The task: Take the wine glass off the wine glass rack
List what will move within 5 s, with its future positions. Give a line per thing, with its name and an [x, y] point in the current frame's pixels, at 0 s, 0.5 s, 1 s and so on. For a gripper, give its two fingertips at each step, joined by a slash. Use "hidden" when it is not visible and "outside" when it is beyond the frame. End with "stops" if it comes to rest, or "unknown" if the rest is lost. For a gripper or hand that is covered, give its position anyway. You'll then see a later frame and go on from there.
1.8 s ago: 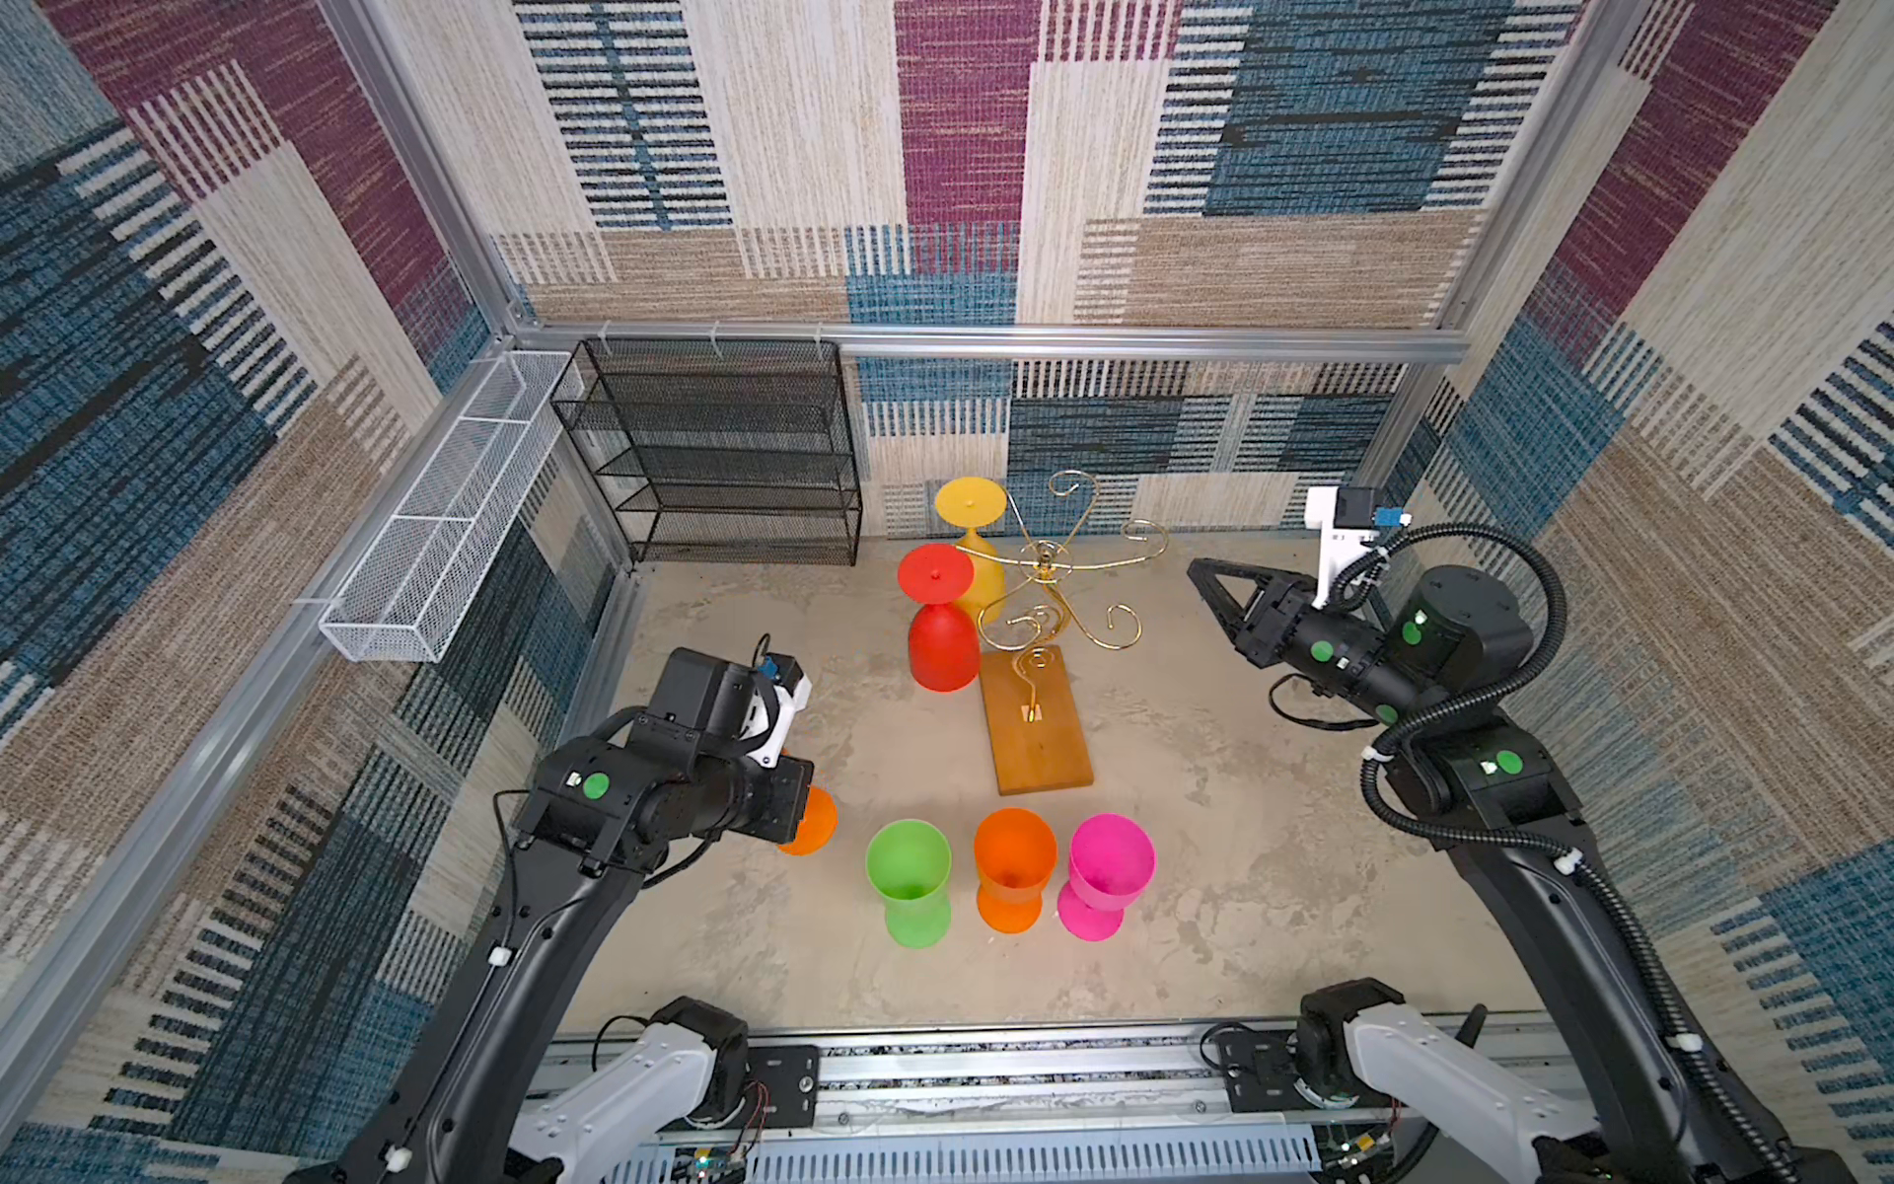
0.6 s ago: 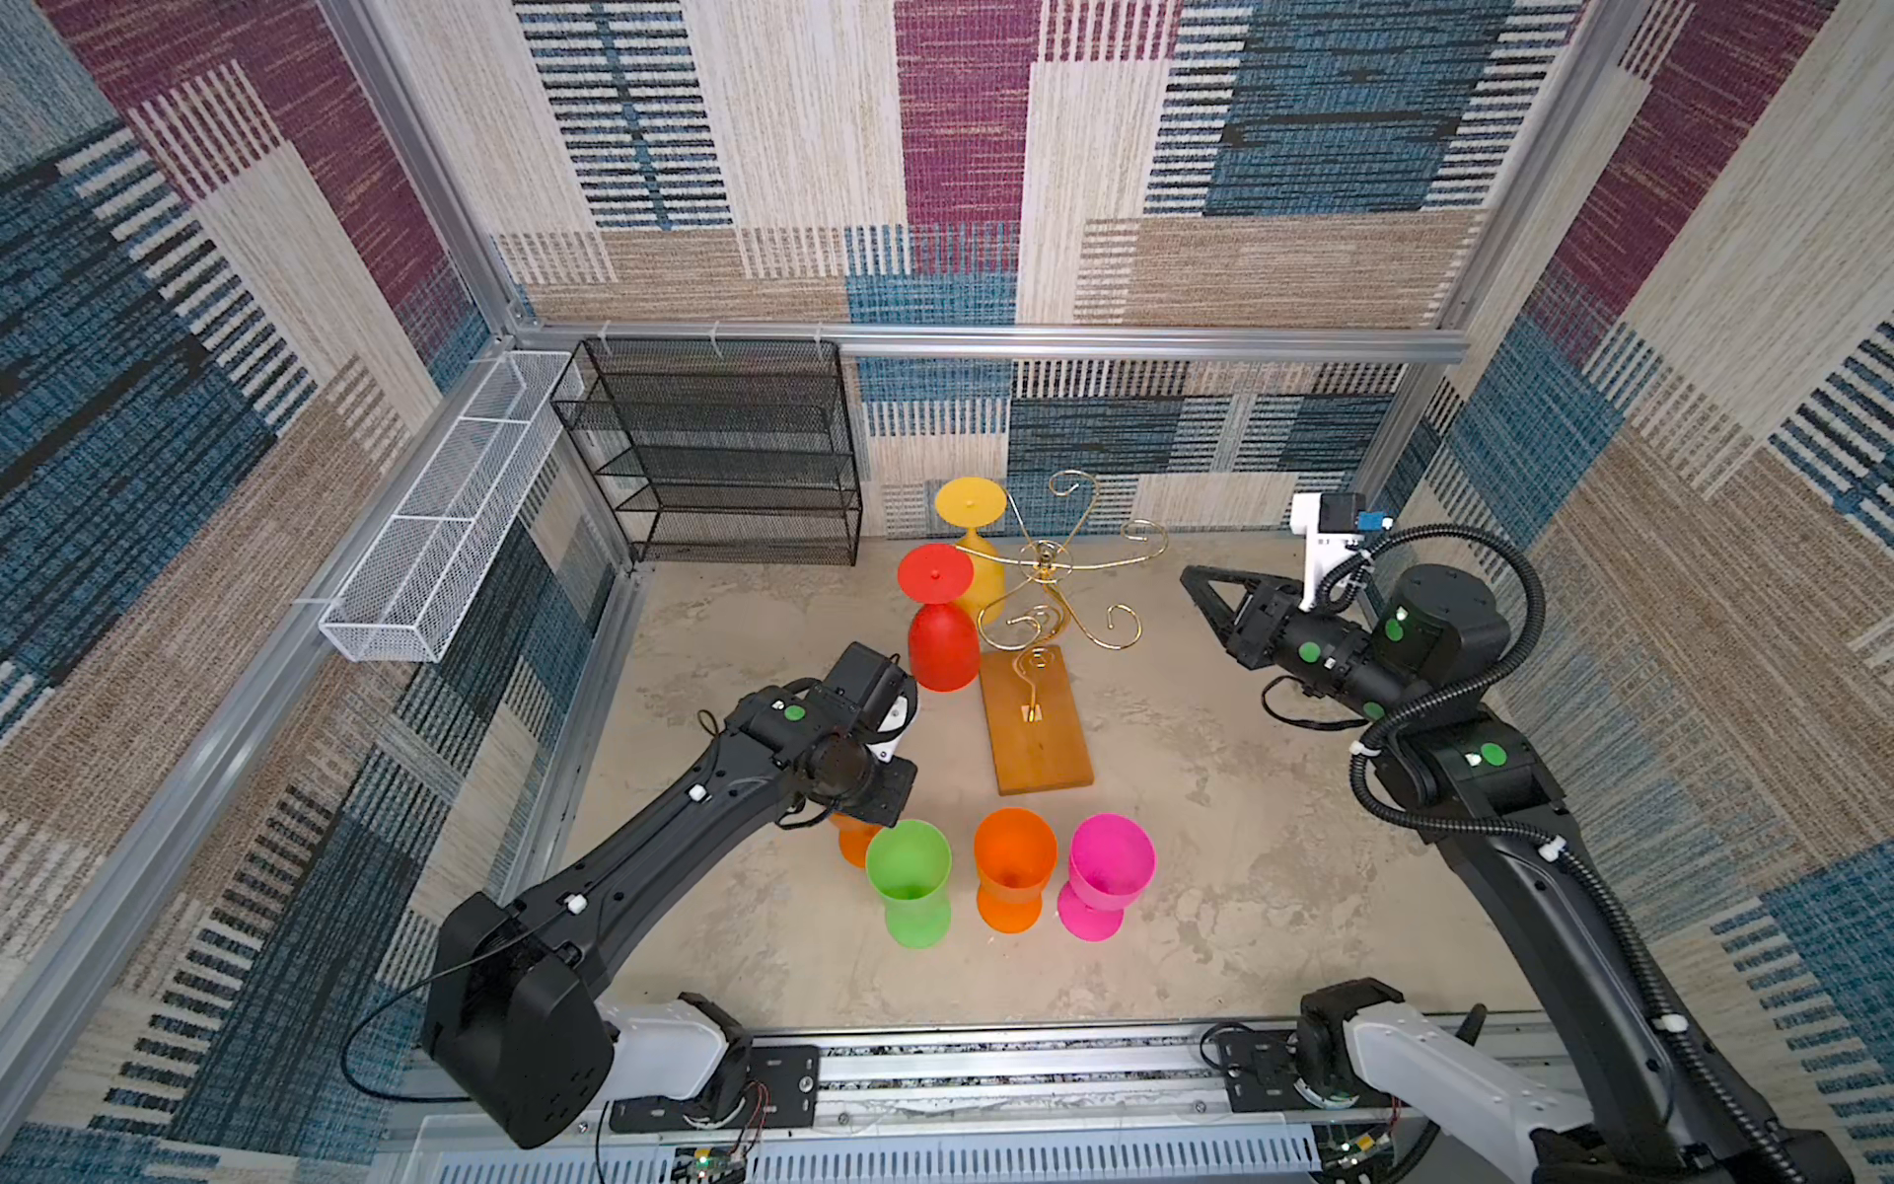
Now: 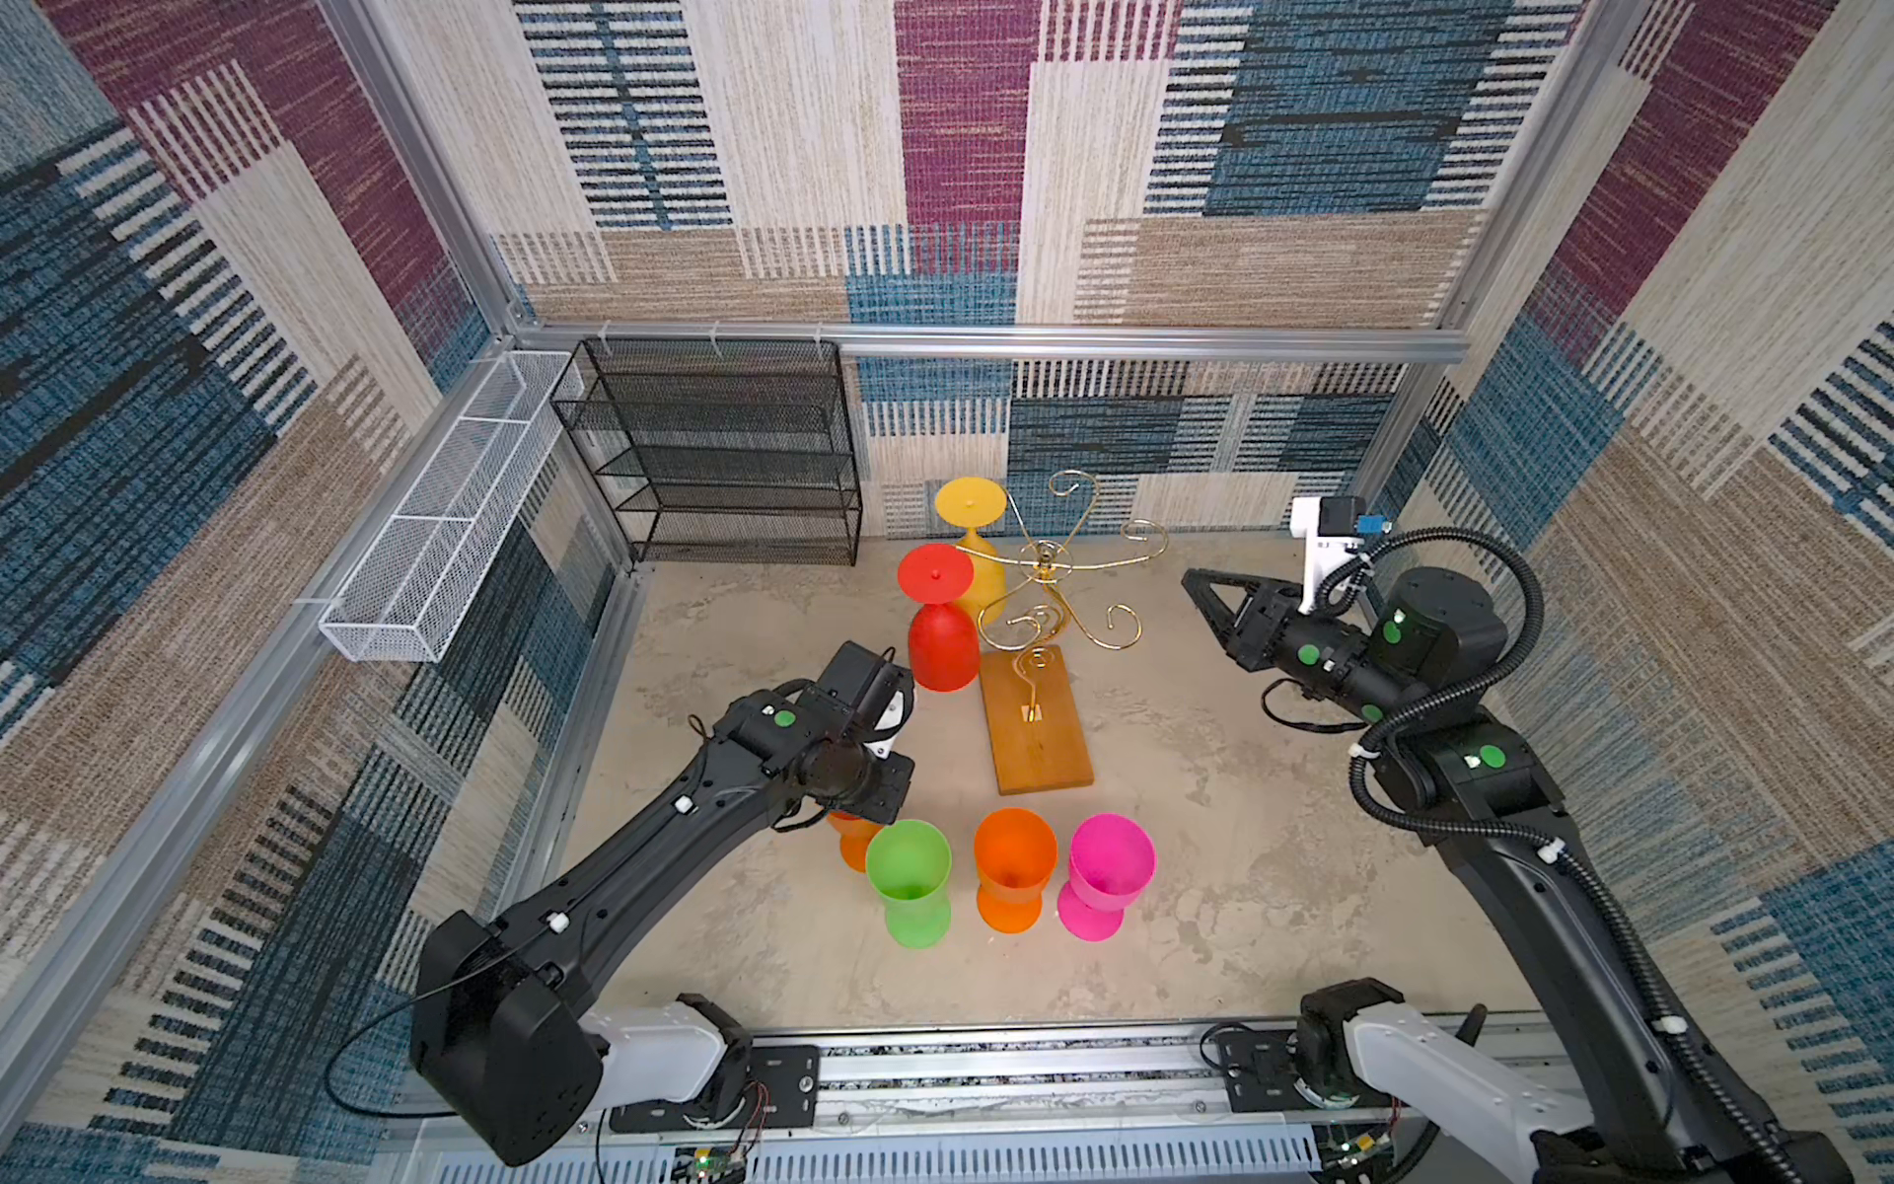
robot's left gripper: [877, 789]/[902, 798] [862, 739]/[889, 748] [898, 678]/[921, 681] [889, 616]/[900, 605] [899, 601]/[906, 587] [907, 594]/[913, 580] [913, 592]/[918, 580] [915, 586]/[917, 580] stops
robot's right gripper: [1185, 577]/[1195, 577] [1185, 581]/[1195, 582] [1183, 590]/[1199, 590] [1195, 582]/[1225, 581] stops

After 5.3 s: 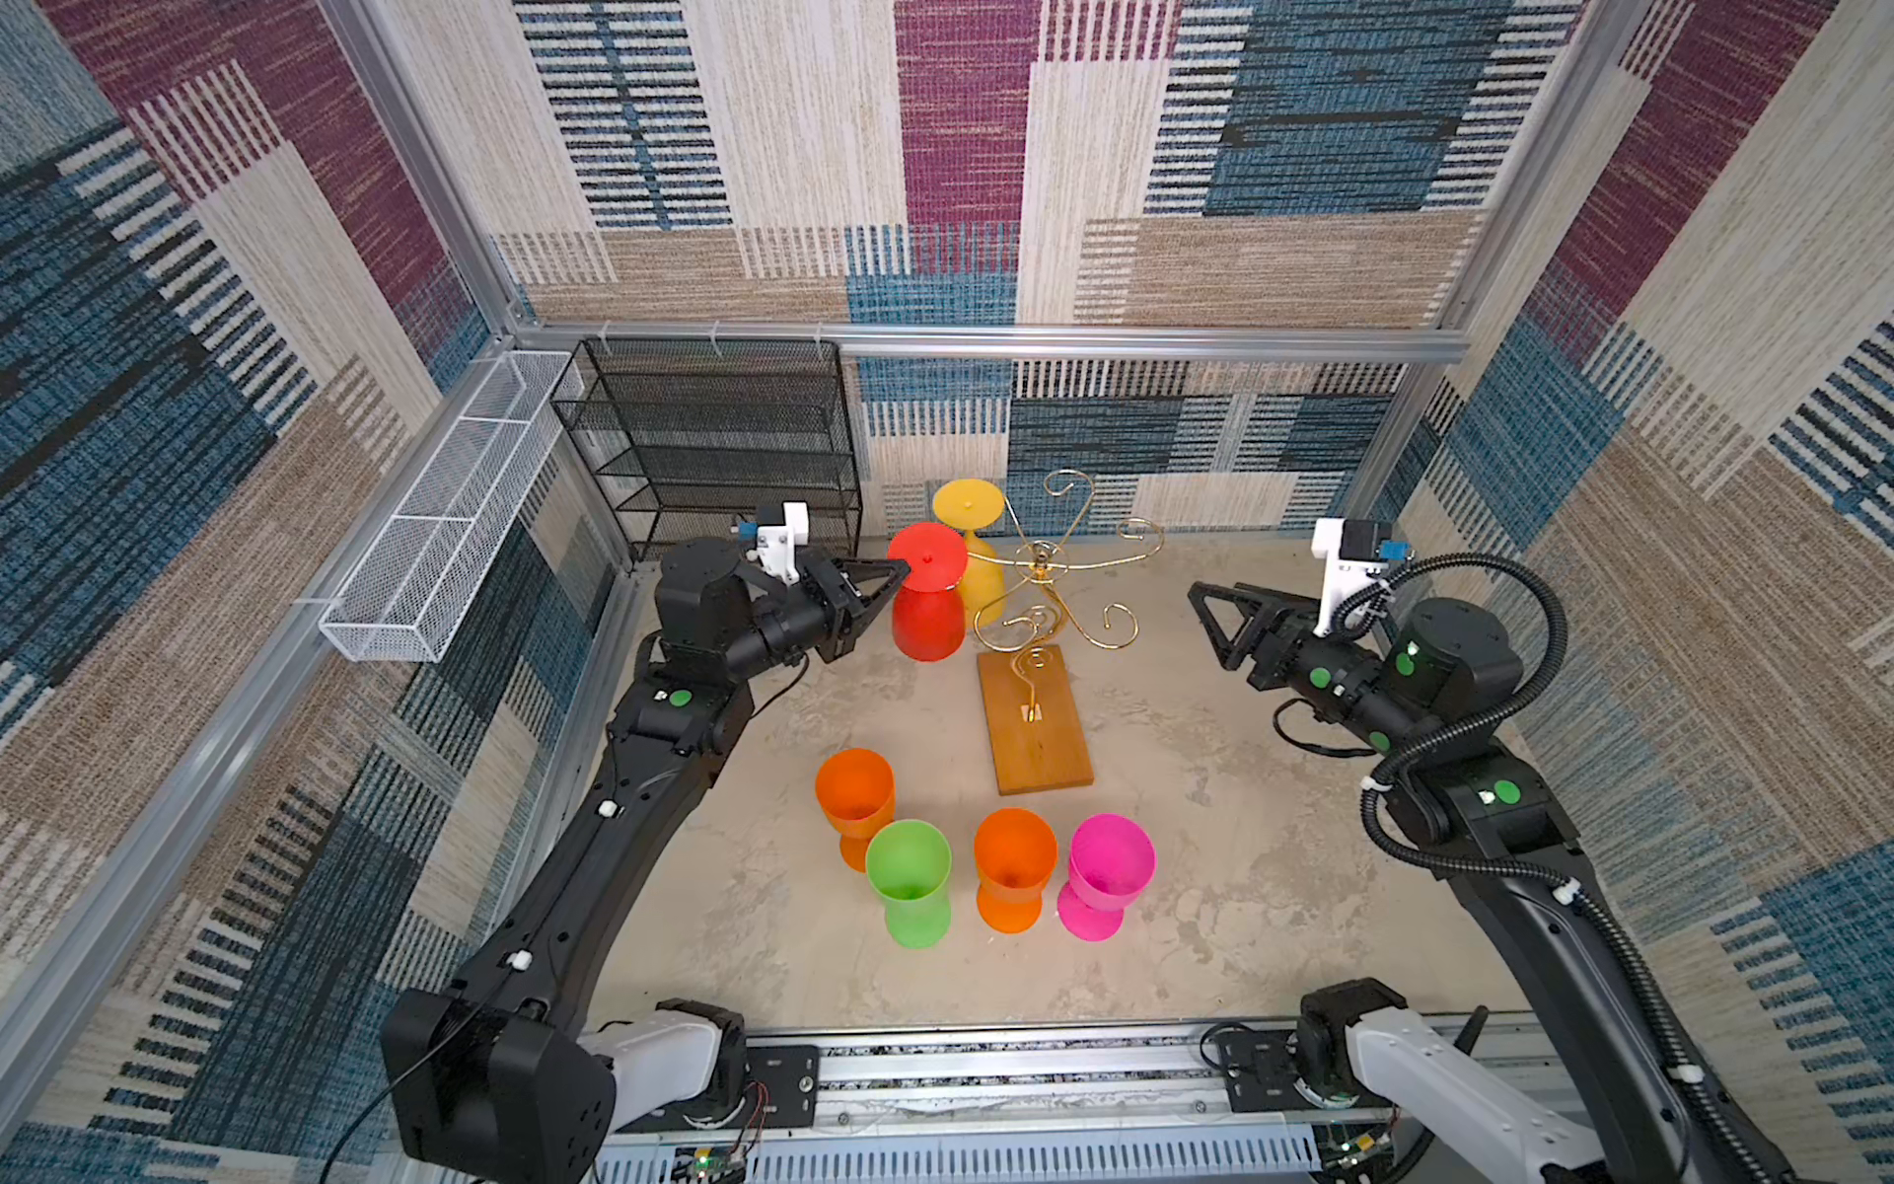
red wine glass: [926, 592] [926, 598] [932, 597] [939, 597] [950, 596] [964, 601] [962, 629] [910, 648] [888, 572] [998, 518] [1077, 520]
robot's left gripper: [905, 569]/[905, 567] [905, 573]/[906, 571] [911, 567]/[911, 565] [918, 560]/[919, 558] [931, 561]/[932, 559] [953, 564]/[954, 562] [950, 592]/[950, 590] [895, 654]/[896, 652] [844, 596]/[844, 596] [949, 509]/[948, 508] [1003, 530]/[1001, 529]
robot's right gripper: [1193, 589]/[1232, 590] [1197, 586]/[1236, 587] [1200, 590]/[1240, 592] [1199, 595]/[1238, 597] [1201, 598]/[1241, 599] [1199, 599]/[1239, 601] [1197, 599]/[1237, 601] [1199, 600]/[1239, 601] [1217, 609]/[1254, 598] [1189, 621]/[1198, 590] [1183, 588]/[1171, 557]

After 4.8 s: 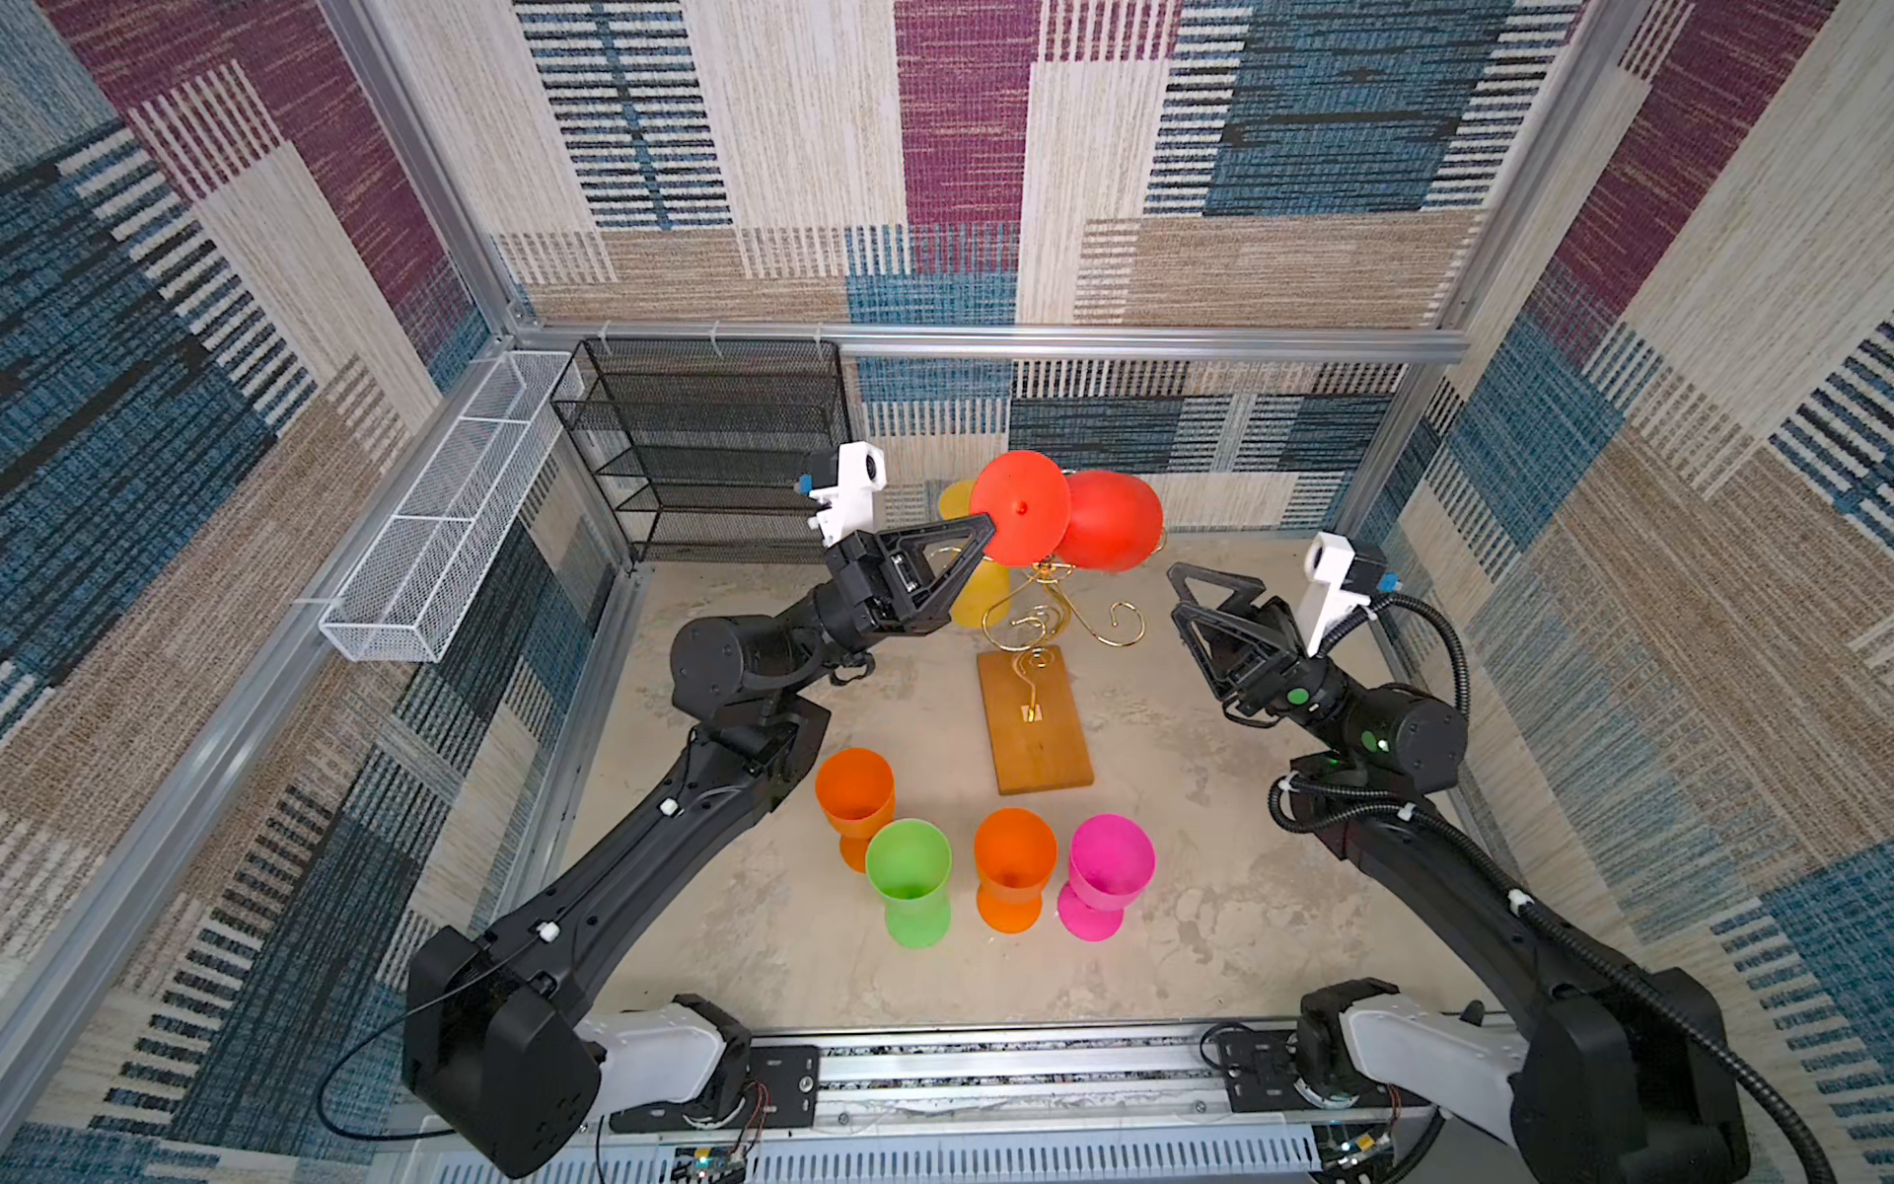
red wine glass: [1068, 515] [1089, 527] [1101, 534] [1111, 538] [1154, 542] [1264, 472] [1341, 509] [1273, 622] [1222, 731] [1202, 793] [1197, 800]
robot's left gripper: [993, 525]/[991, 524] [1016, 535]/[1015, 535] [1031, 535]/[1029, 534] [1033, 533]/[1032, 532] [1036, 530]/[1021, 519] [1046, 541]/[1023, 528] [1030, 556]/[1026, 556] [969, 593]/[986, 607] [950, 615]/[973, 630] [955, 622]/[978, 636] [960, 628]/[982, 641]
robot's right gripper: [1181, 606]/[1175, 569] [1166, 571]/[1150, 554] [1169, 570]/[1153, 556] [1176, 579]/[1166, 566] [1204, 582]/[1202, 579] [1298, 488]/[1299, 487] [1327, 528]/[1330, 528] [1266, 627]/[1270, 628] [1216, 725]/[1219, 726] [1186, 784]/[1189, 784] [1177, 795]/[1180, 795]

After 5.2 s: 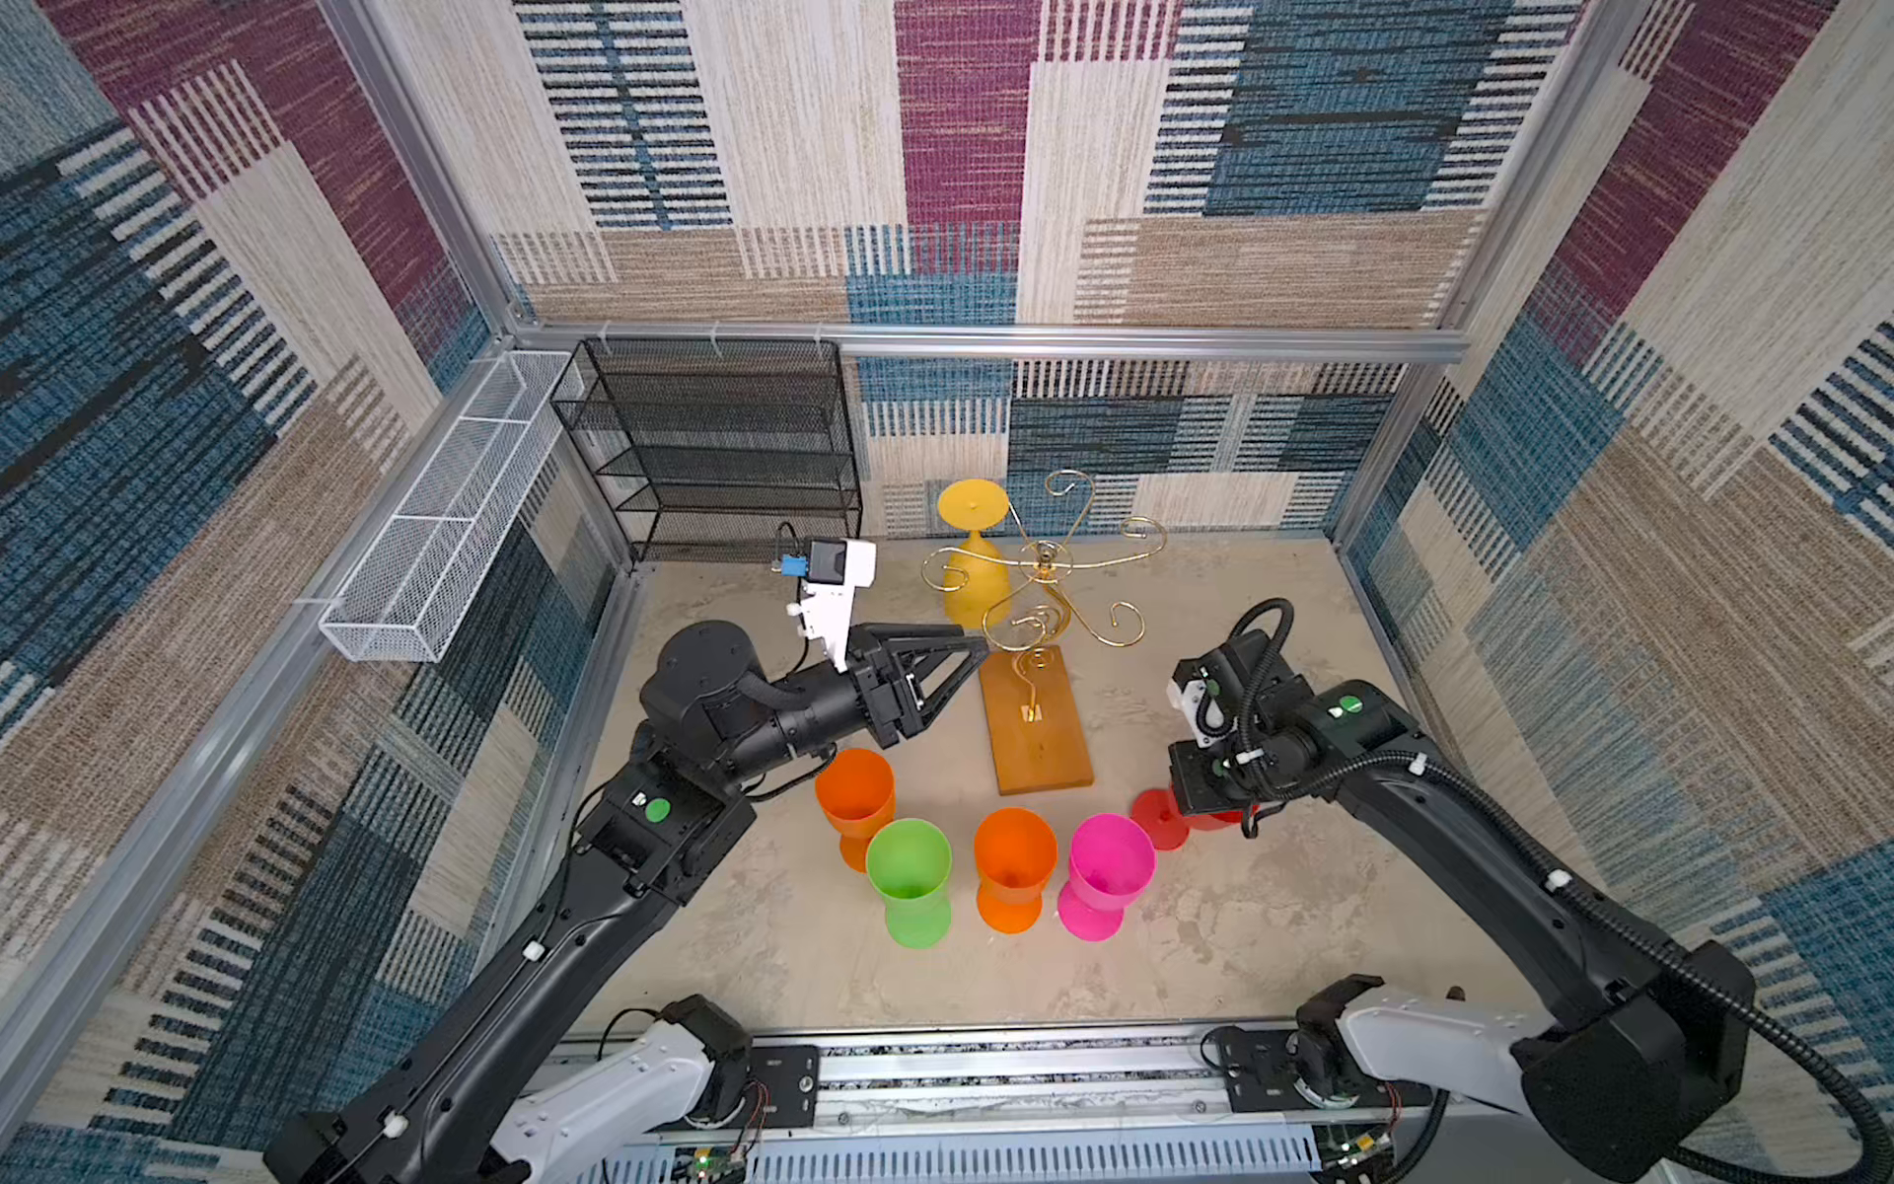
yellow wine glass: [974, 554] [974, 554] [974, 554] [974, 554] [974, 554] [974, 554] [974, 554] [972, 551] [974, 537] [977, 524] [977, 514]
robot's left gripper: [962, 632]/[984, 645] [964, 632]/[986, 645] [945, 617]/[969, 627] [879, 591]/[899, 576] [903, 522]/[921, 503] [930, 506]/[943, 486] [945, 507]/[953, 494] [948, 504]/[952, 498] [951, 500]/[952, 499] [952, 488]/[953, 486] [954, 483]/[955, 482]
robot's right gripper: [1175, 791]/[1179, 791] [1162, 781]/[1184, 778] [1160, 742]/[1191, 739] [1213, 680]/[1248, 680] [1221, 662]/[1257, 663] stops

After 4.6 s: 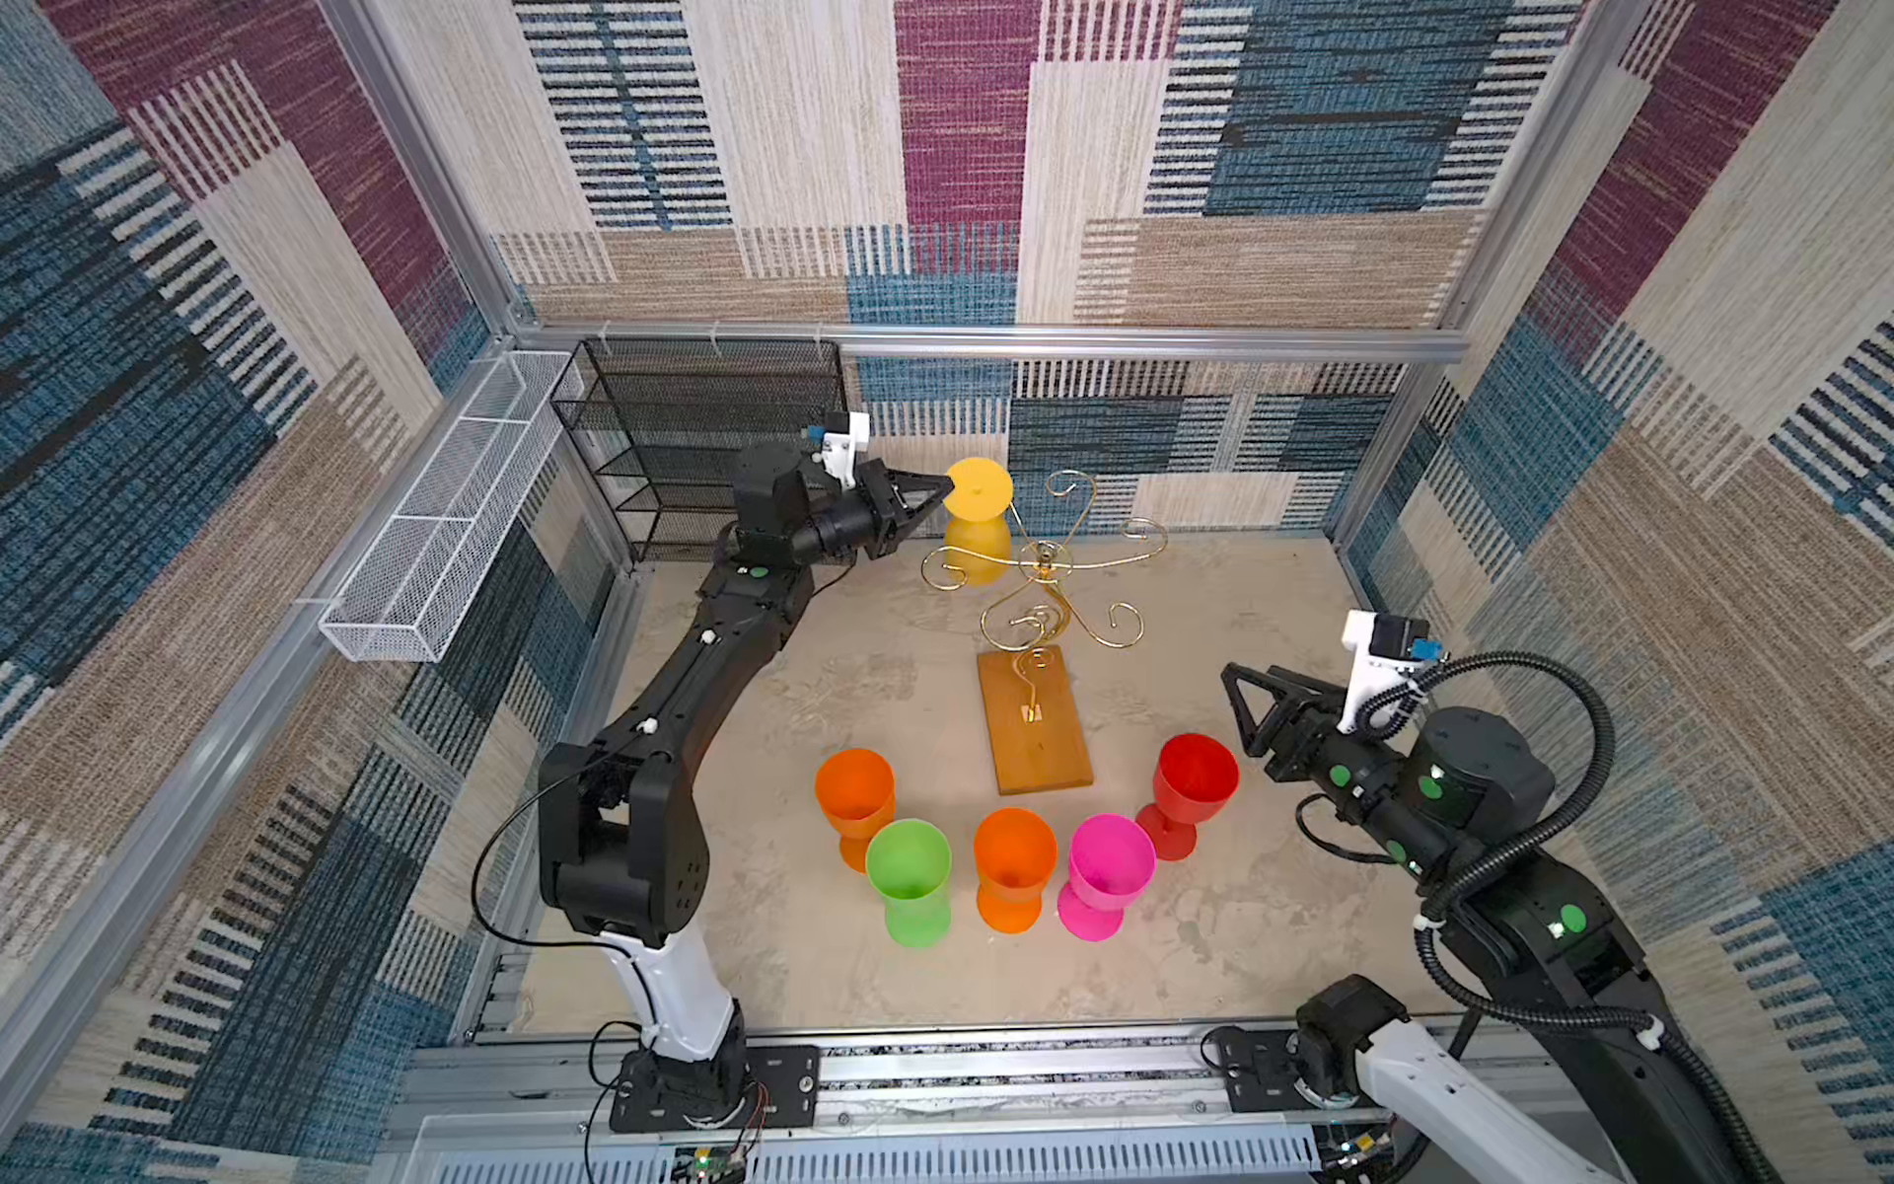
yellow wine glass: [977, 521] [977, 513] [977, 503] [991, 510] [999, 519] [978, 532] [926, 518] [996, 520] [1047, 529] [1068, 548] [1067, 548]
robot's left gripper: [953, 486]/[953, 484] [954, 481]/[954, 479] [952, 466]/[953, 465] [964, 471]/[965, 470] [974, 481]/[975, 480] [958, 502]/[959, 501] [862, 480]/[863, 479] [866, 471]/[866, 471] [973, 520]/[972, 520] [983, 537]/[981, 537] [985, 536]/[983, 536]
robot's right gripper: [1225, 669]/[1265, 672] [1223, 671]/[1263, 673] [1221, 672]/[1261, 674] [1220, 675]/[1260, 677] [1220, 678]/[1260, 680] [1220, 679]/[1260, 681] [1223, 681]/[1263, 683] [1164, 668]/[1187, 655] [1145, 631]/[1151, 601] [1162, 614]/[1153, 583] [1171, 625]/[1162, 587]

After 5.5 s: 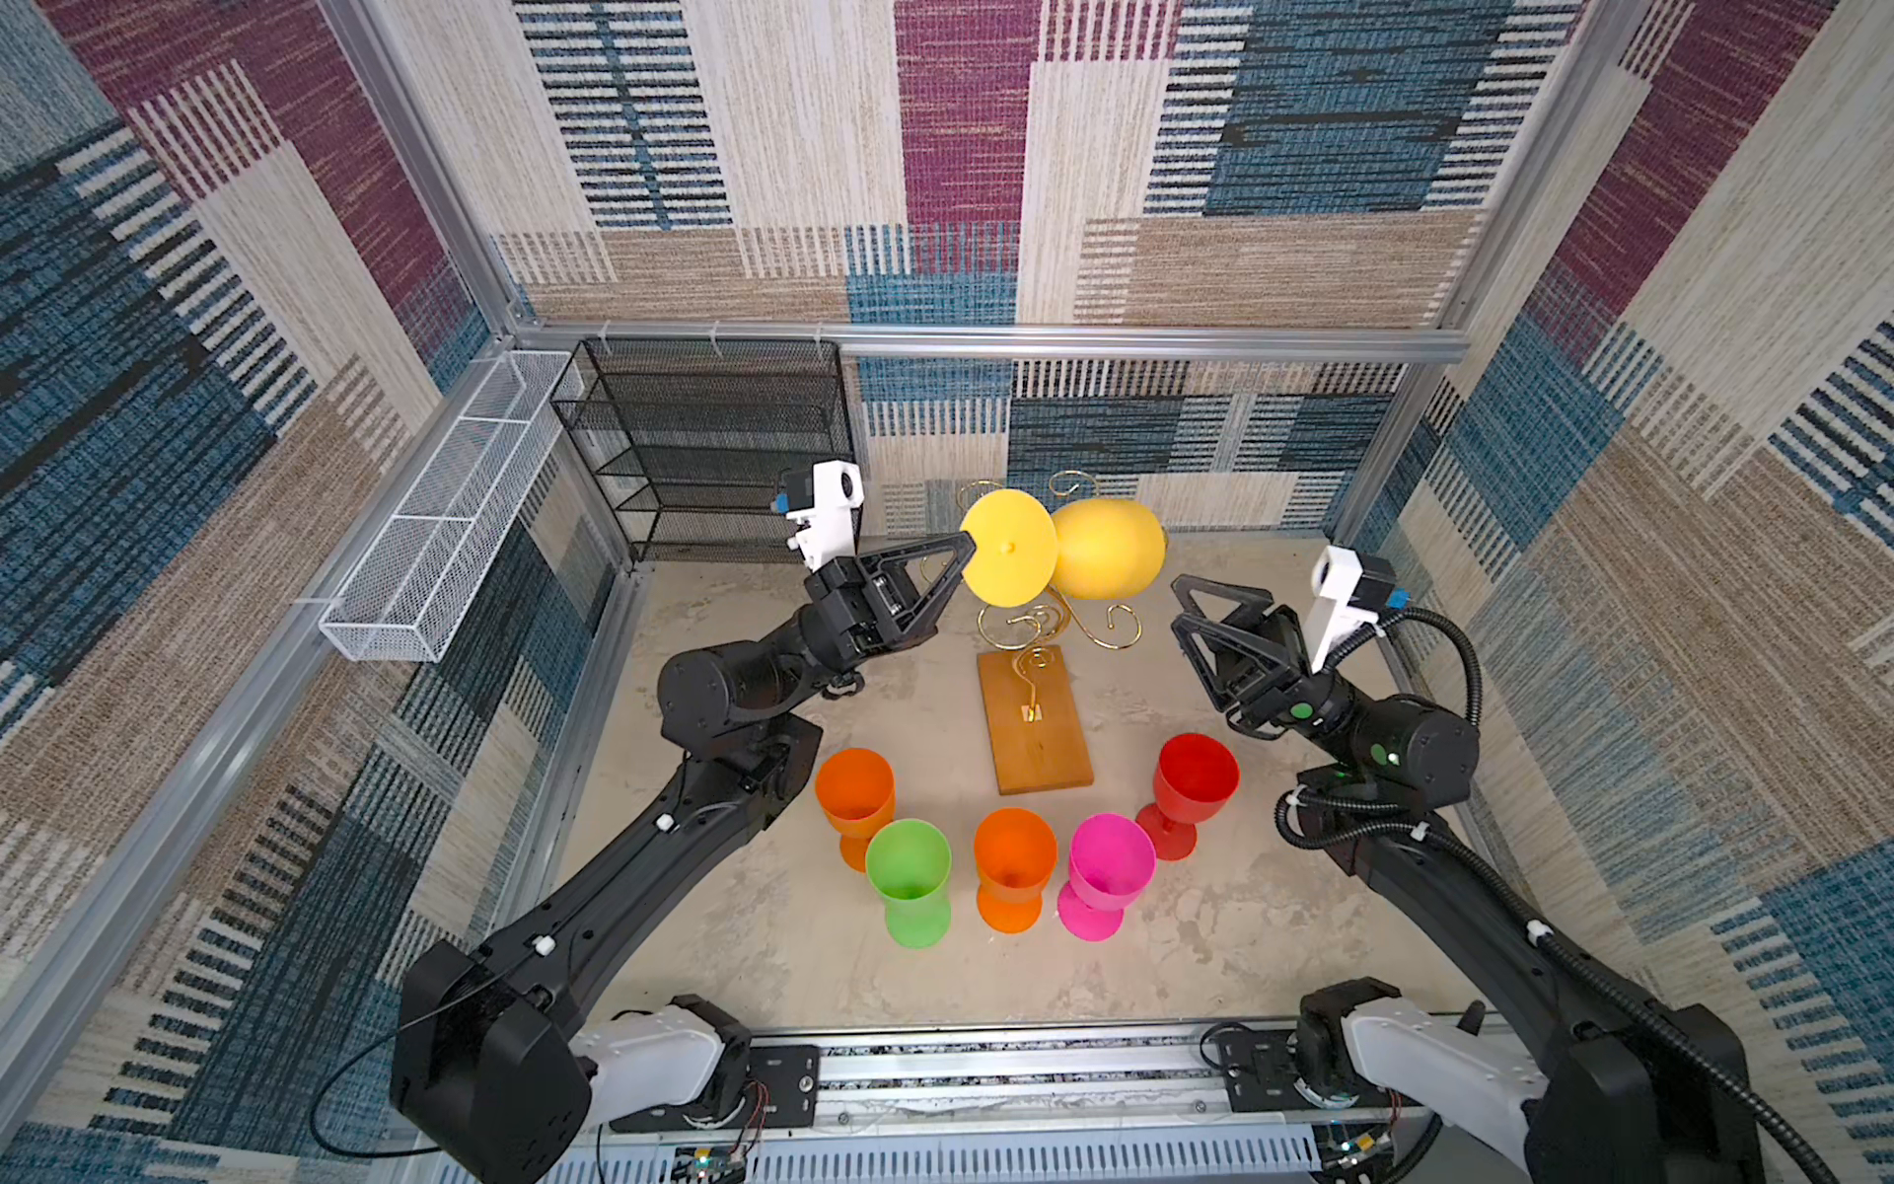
yellow wine glass: [1065, 548] [1080, 568] [1092, 568] [1114, 567] [1141, 550] [1320, 429] [1278, 523] [1236, 596] [1209, 643] [1191, 666] [1180, 677]
robot's left gripper: [973, 542]/[972, 542] [985, 557]/[984, 557] [995, 554]/[993, 554] [994, 541]/[992, 541] [1010, 550]/[993, 542] [1015, 563]/[995, 558] [1008, 575]/[990, 575] [999, 594]/[986, 599] [997, 606]/[992, 612] [994, 617]/[991, 624] [996, 622]/[993, 630]
robot's right gripper: [1179, 619]/[1177, 582] [1172, 605]/[1164, 569] [1164, 604]/[1157, 585] [1174, 614]/[1171, 606] [1186, 604]/[1186, 603] [1324, 472]/[1326, 472] [1285, 532]/[1287, 532] [1225, 594]/[1227, 594] [1199, 637]/[1201, 637] [1171, 667]/[1173, 667] [1161, 665]/[1163, 665]

